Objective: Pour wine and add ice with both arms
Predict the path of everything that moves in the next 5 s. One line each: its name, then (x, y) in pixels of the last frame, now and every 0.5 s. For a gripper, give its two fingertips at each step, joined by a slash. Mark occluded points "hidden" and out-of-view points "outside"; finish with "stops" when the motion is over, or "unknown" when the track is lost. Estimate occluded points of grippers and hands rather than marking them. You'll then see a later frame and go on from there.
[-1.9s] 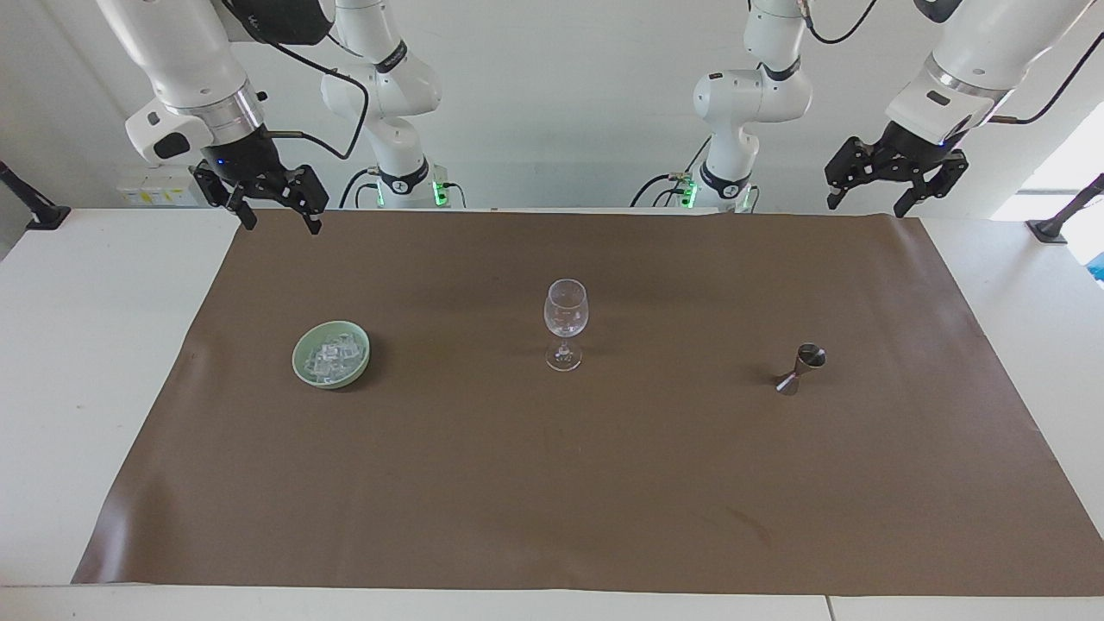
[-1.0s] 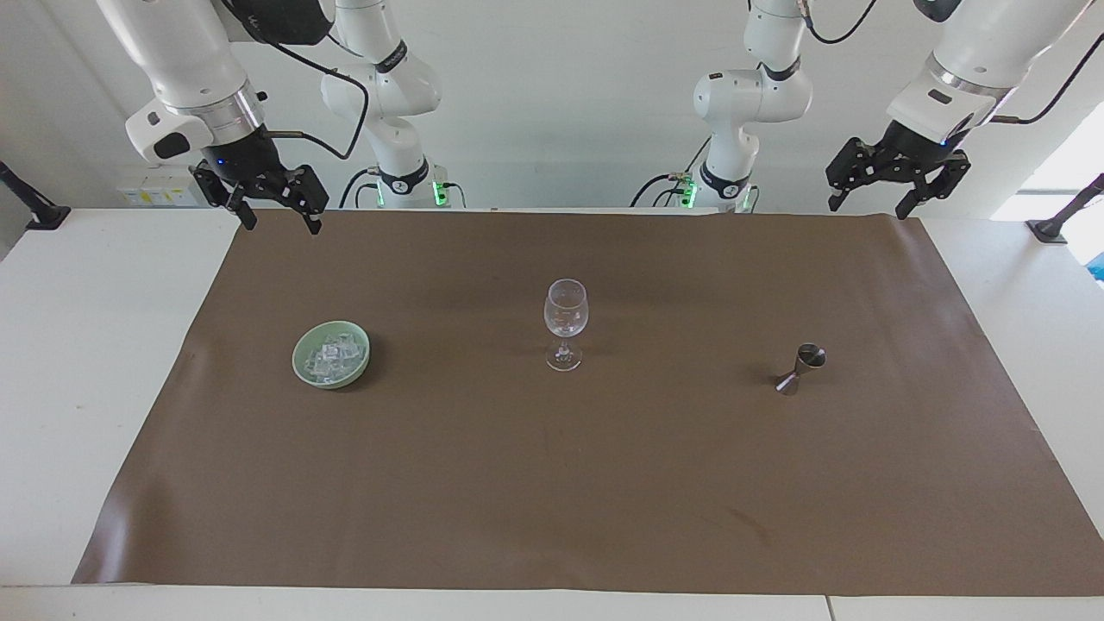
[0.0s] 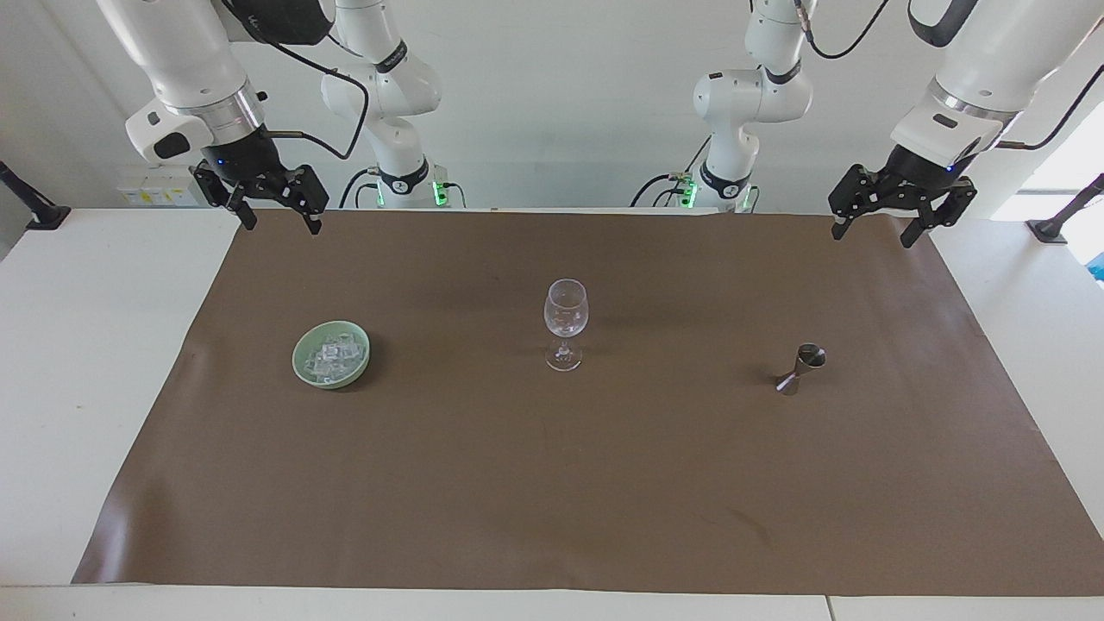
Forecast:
robot's left gripper: (840, 234)/(904, 241) (842, 278)/(906, 285) (848, 328)/(910, 329) (838, 351)/(886, 335) (826, 375)/(850, 343) (849, 399)/(850, 355) (867, 411)/(853, 364) (866, 423)/(839, 374) (857, 421)/(822, 376) (855, 411)/(818, 368) (881, 410)/(840, 369)

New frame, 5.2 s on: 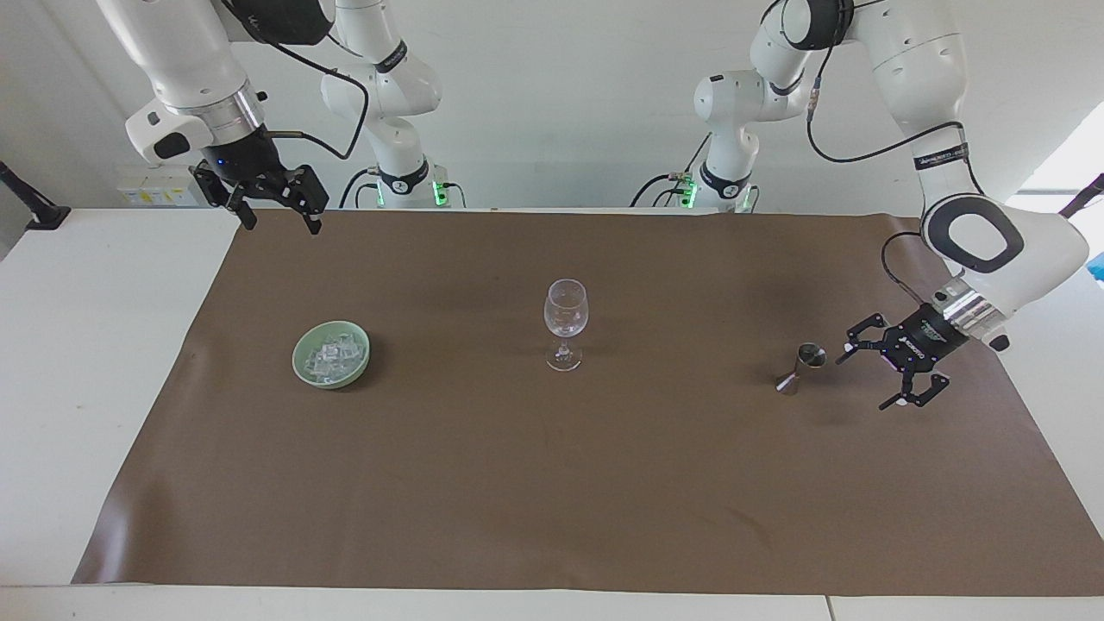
robot's left gripper: (882, 408)/(842, 366) (865, 396)/(829, 356) (844, 386)/(808, 349) (834, 381)/(796, 346) (830, 382)/(790, 350) (825, 384)/(783, 354) (818, 386)/(782, 360) (807, 383)/(792, 372) (805, 382)/(795, 375) (812, 378)/(802, 371) (808, 364)/(796, 357)

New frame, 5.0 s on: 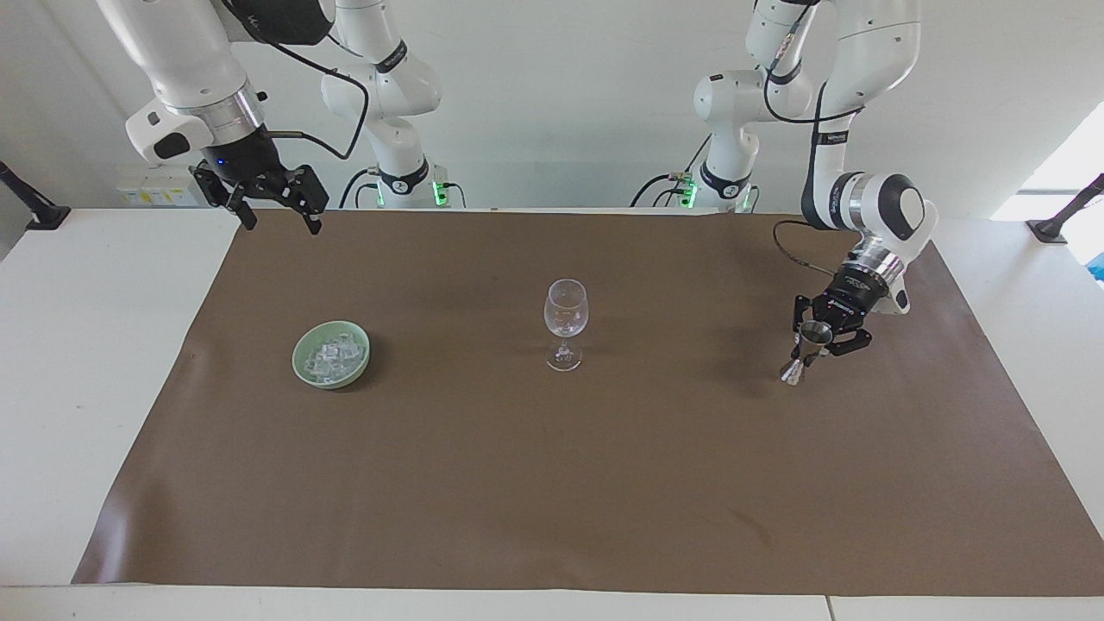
metal jigger: (806, 352) (738, 323) (670, 298) (642, 285) (631, 285) (627, 284) (620, 281) (615, 278) (611, 280) stops
robot's left gripper: (809, 365)/(798, 358) (744, 338)/(734, 331) (670, 308)/(661, 302) (648, 296)/(639, 291) (637, 294)/(628, 291) (636, 294)/(628, 292) (626, 288)/(620, 288) (619, 286)/(614, 286) (615, 287)/(612, 287) stops

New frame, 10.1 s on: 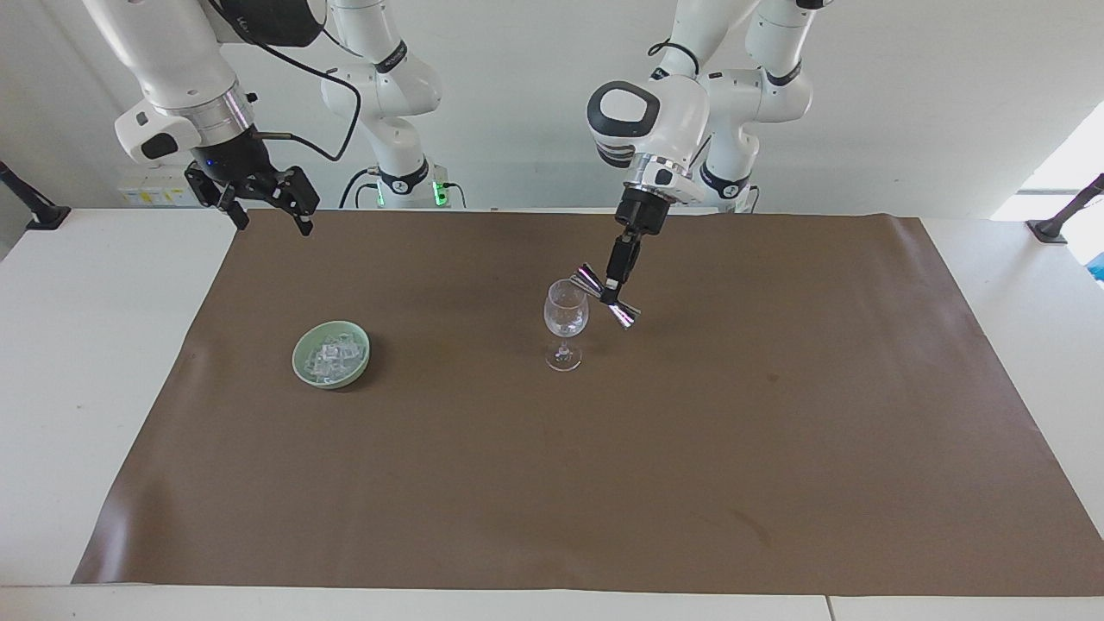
metal jigger: (605, 297) (619, 305) (646, 324) (673, 340) (698, 353) (721, 364) (736, 369) (755, 371) (778, 363) (799, 357) (811, 363)
robot's left gripper: (607, 304)/(608, 305) (621, 312)/(621, 312) (650, 332)/(647, 331) (680, 350)/(673, 347) (705, 364)/(696, 361) (730, 377)/(719, 372) (744, 384)/(733, 378) (760, 387)/(748, 381) (786, 377)/(775, 369) (805, 368)/(795, 359) (816, 379)/(807, 370)
robot's right gripper: (246, 225)/(306, 231) (272, 254)/(330, 257) (287, 280)/(344, 276) (304, 336)/(357, 326) (312, 351)/(361, 336) (301, 358)/(344, 344) (305, 360)/(342, 348) (312, 359)/(337, 351) (315, 359)/(334, 353) (317, 355)/(330, 351) (317, 344)/(332, 341)

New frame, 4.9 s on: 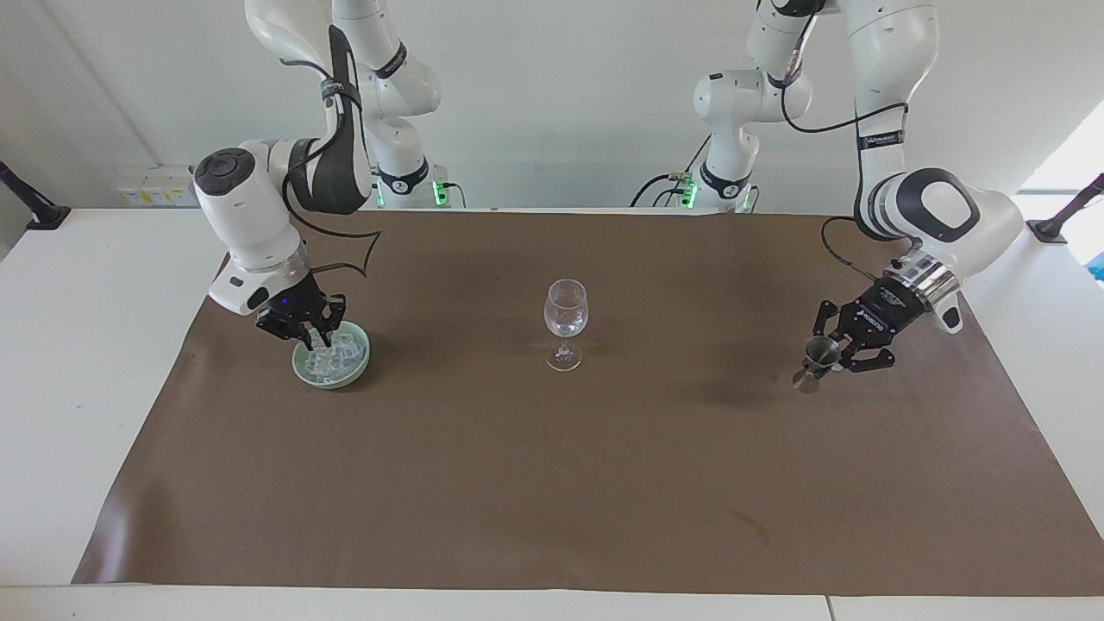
metal jigger: (816, 364) (794, 361) stops
clear ice cube: (319, 343) (366, 333) (443, 317) (501, 301) (540, 286) (560, 284) (571, 292) (571, 293) (571, 293) (567, 317) (566, 323)
robot's left gripper: (818, 376)/(808, 367) (797, 374)/(789, 366) (785, 369)/(777, 361) (787, 370)/(779, 362) (784, 370)/(776, 363) (782, 373)/(774, 365) (782, 373)/(774, 365) (787, 376)/(772, 363) (802, 381)/(767, 351) (807, 381)/(769, 349) (815, 377)/(779, 346)
robot's right gripper: (312, 347)/(326, 344) (356, 335)/(371, 335) (438, 315)/(452, 316) (522, 294)/(536, 295) (554, 282)/(567, 283) (556, 286)/(569, 287) (565, 294)/(579, 294) (565, 295)/(578, 295) (563, 294)/(580, 295) (554, 291)/(589, 292) (506, 305)/(558, 308)

